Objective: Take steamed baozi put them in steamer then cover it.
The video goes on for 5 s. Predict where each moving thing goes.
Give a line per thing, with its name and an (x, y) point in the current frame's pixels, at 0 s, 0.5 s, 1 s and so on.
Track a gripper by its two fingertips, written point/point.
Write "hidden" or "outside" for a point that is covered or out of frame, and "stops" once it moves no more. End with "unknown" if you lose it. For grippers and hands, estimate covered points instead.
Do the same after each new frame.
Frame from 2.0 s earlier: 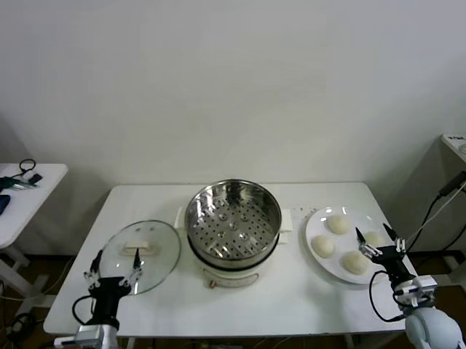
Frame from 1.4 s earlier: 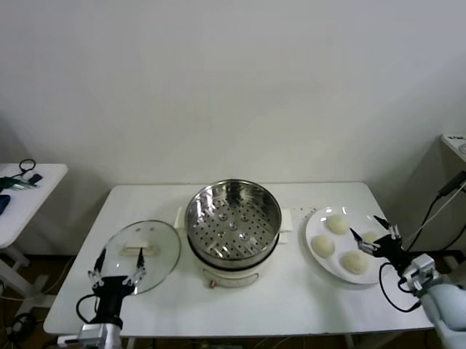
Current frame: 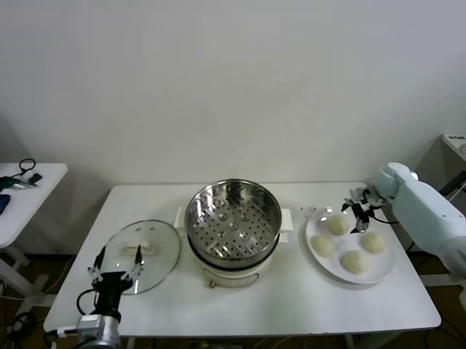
white baozi: (338, 224) (337, 224) (337, 223) (334, 209) (309, 181) (279, 177) (256, 191) (232, 204) stops
robot's left gripper: (103, 246)/(138, 244) (103, 247)/(137, 244) (103, 246)/(137, 244) (101, 250)/(135, 248) (101, 254)/(136, 252) (102, 257)/(137, 254) stops
robot's right gripper: (342, 213)/(350, 235) (337, 215)/(346, 236) (336, 217)/(344, 235) (332, 203)/(342, 220) (296, 171)/(313, 185) (247, 173)/(269, 181) (227, 195)/(249, 198) (224, 206)/(246, 206) (223, 209)/(249, 208) (231, 198)/(258, 200) (274, 177)/(295, 196)

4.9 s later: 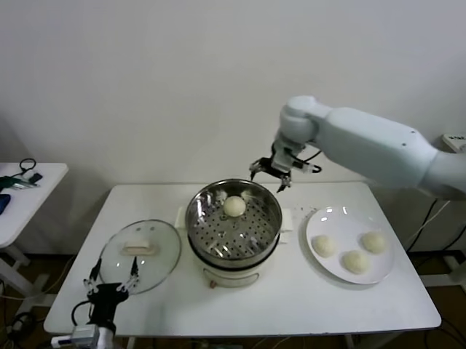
white baozi: (323, 246) (323, 246) (323, 246) (323, 246) (323, 246) (323, 245) (323, 233) (307, 197) (263, 178) (227, 195) (218, 211)
robot's left gripper: (99, 259)/(134, 256) (98, 261)/(133, 259) (96, 264)/(131, 261) (96, 265)/(131, 262) (96, 266)/(131, 262) (96, 266)/(130, 263) (96, 265)/(131, 261) (103, 260)/(138, 258) (110, 258)/(144, 258) stops
robot's right gripper: (262, 179)/(286, 194) (312, 196)/(324, 220) (329, 217)/(337, 240) (326, 230)/(334, 253) (324, 236)/(330, 257) (323, 239)/(330, 257) (325, 229)/(331, 247) (307, 186)/(311, 204) (260, 168)/(263, 187) (225, 189)/(229, 208) (218, 210)/(222, 230)

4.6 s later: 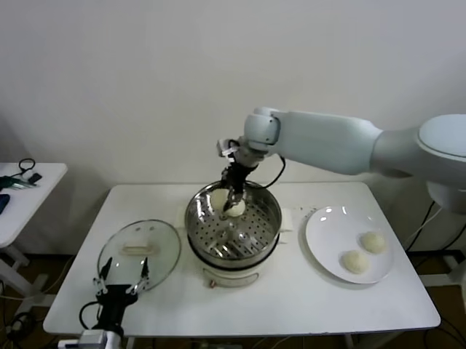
white baozi: (221, 199) (217, 213) (213, 228) stops
white baozi: (355, 262) (355, 262) (355, 262) (355, 262) (355, 262) (355, 262) (355, 262) (355, 262) (355, 260) (341, 230) (304, 187)
robot's left gripper: (110, 257)/(145, 257) (110, 257)/(144, 257) (109, 259)/(144, 258) (108, 259)/(142, 258) (102, 257)/(137, 255) (102, 256)/(137, 254) (101, 259)/(136, 258) (101, 261)/(136, 260) (100, 262)/(135, 262) (100, 264)/(135, 263) (102, 266)/(137, 266)
robot's right gripper: (222, 194)/(226, 214) (217, 212)/(222, 232) (216, 213)/(220, 238) (237, 196)/(242, 221) (294, 193)/(302, 218) (345, 224)/(355, 250) (356, 244)/(366, 269) (354, 251)/(364, 275) (354, 251)/(363, 271) (336, 221)/(350, 239) (293, 182)/(314, 193)

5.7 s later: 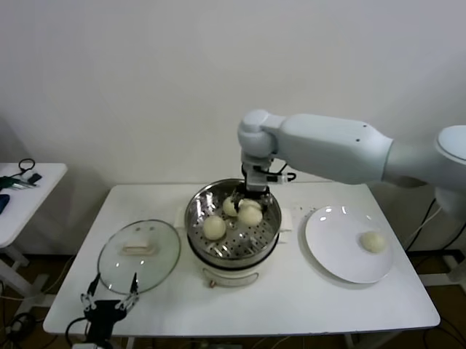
white baozi: (250, 214) (243, 239) (238, 246) stops
white baozi: (374, 242) (374, 242) (374, 242) (374, 242) (374, 242) (374, 242) (374, 242) (374, 242) (373, 242) (373, 242) (364, 228)
robot's left gripper: (98, 272)/(134, 272) (99, 273)/(135, 272) (100, 274)/(135, 273) (100, 274)/(135, 273) (100, 272)/(136, 272) (103, 271)/(138, 271) (102, 272)/(138, 272) (106, 277)/(141, 277) (108, 278)/(143, 279) stops
robot's right gripper: (239, 214)/(264, 217) (234, 240)/(259, 239) (228, 248)/(253, 246) (224, 244)/(254, 243) (241, 212)/(270, 218) (300, 190)/(319, 211) (350, 211)/(364, 235) (370, 225)/(382, 248) (373, 230)/(384, 253) (371, 233)/(380, 254) (370, 233)/(379, 251)

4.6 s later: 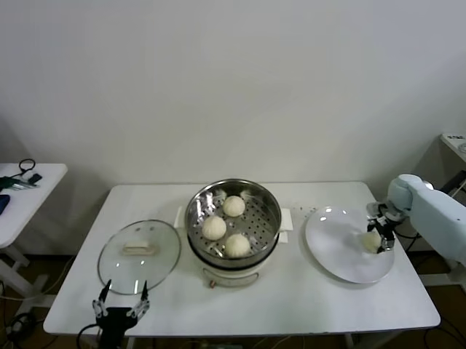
white baozi: (373, 242) (362, 224) (338, 197) (294, 177) (258, 193) (250, 216) (254, 225) stops
robot's left gripper: (110, 279)/(145, 280) (110, 278)/(145, 279) (118, 272)/(153, 273) (126, 268)/(160, 269) (129, 268)/(164, 270) (126, 269)/(160, 271) (126, 269)/(160, 272) (126, 269)/(160, 271) (123, 267)/(158, 269) (119, 262)/(154, 264) (113, 253)/(148, 256)
robot's right gripper: (371, 234)/(381, 254) (369, 229)/(377, 248) (340, 189)/(345, 207) (292, 165)/(296, 183) (261, 186)/(265, 206) (252, 207)/(257, 227) (256, 215)/(262, 237) (256, 208)/(262, 232) (255, 196)/(260, 221) (264, 170)/(260, 196) (290, 157)/(274, 178)

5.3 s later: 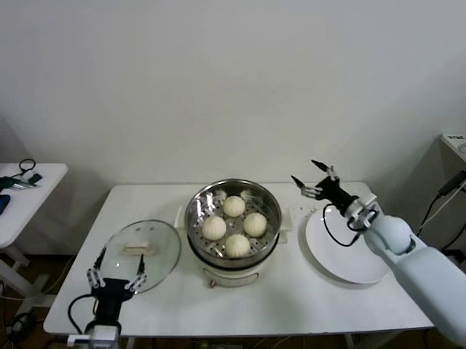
glass lid with cream handle: (139, 257) (139, 257) (139, 257) (139, 257) (139, 257) (139, 256) (137, 254) (135, 252) (122, 247) (108, 242) (130, 223)
robot's left gripper: (106, 249)/(142, 253) (100, 246)/(130, 259) (118, 239)/(133, 258) (136, 236)/(142, 255) (138, 229)/(141, 247) (135, 223)/(138, 240) (137, 222)/(140, 234) (136, 227)/(137, 229) (123, 221)/(124, 223) (109, 214)/(110, 216) (117, 193)/(118, 195)
robot's right gripper: (312, 162)/(291, 177) (338, 189)/(314, 197) (350, 210)/(325, 216) (352, 216)/(327, 222) (345, 221)/(320, 227) (340, 226)/(316, 233) (337, 231)/(313, 237) (338, 231)/(315, 238) (344, 230)/(320, 237) (351, 227)/(327, 235) (347, 225)/(323, 233)

